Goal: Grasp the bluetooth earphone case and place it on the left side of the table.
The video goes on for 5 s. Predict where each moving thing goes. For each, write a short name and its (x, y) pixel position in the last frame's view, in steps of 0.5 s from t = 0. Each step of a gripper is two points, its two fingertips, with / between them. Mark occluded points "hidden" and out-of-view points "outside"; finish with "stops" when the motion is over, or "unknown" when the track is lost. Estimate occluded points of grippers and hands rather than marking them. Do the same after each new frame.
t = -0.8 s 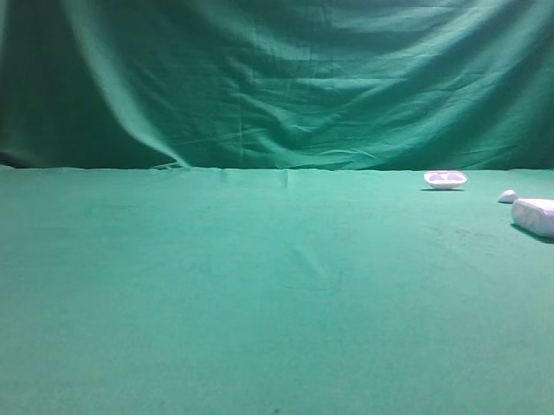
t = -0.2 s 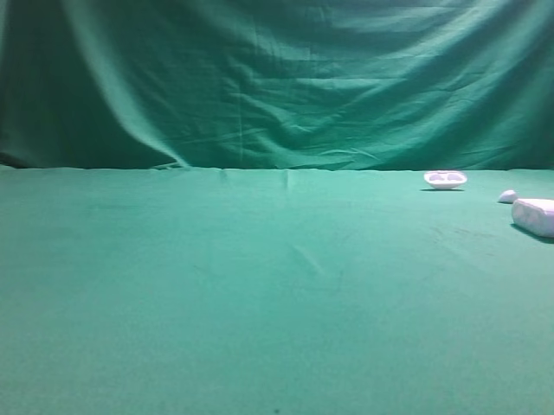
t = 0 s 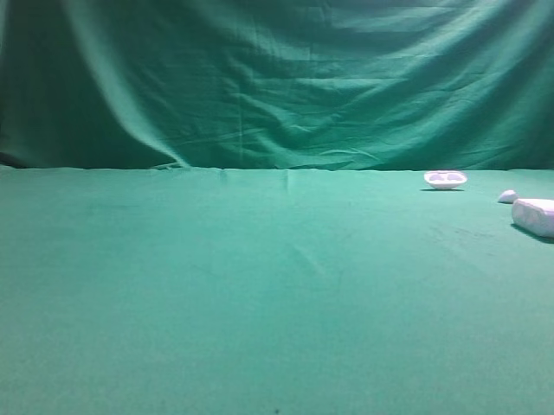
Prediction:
white earphone case: (538, 218) (538, 218) (538, 218) (538, 218) (538, 218) (538, 218) (546, 218) (454, 133) (151, 86) (80, 178) (68, 204)
black robot gripper: outside outside outside outside outside outside (523, 230)/(552, 227) (423, 139)/(475, 133) (124, 88)/(173, 96) (48, 185)/(105, 186) (18, 156)/(114, 158)

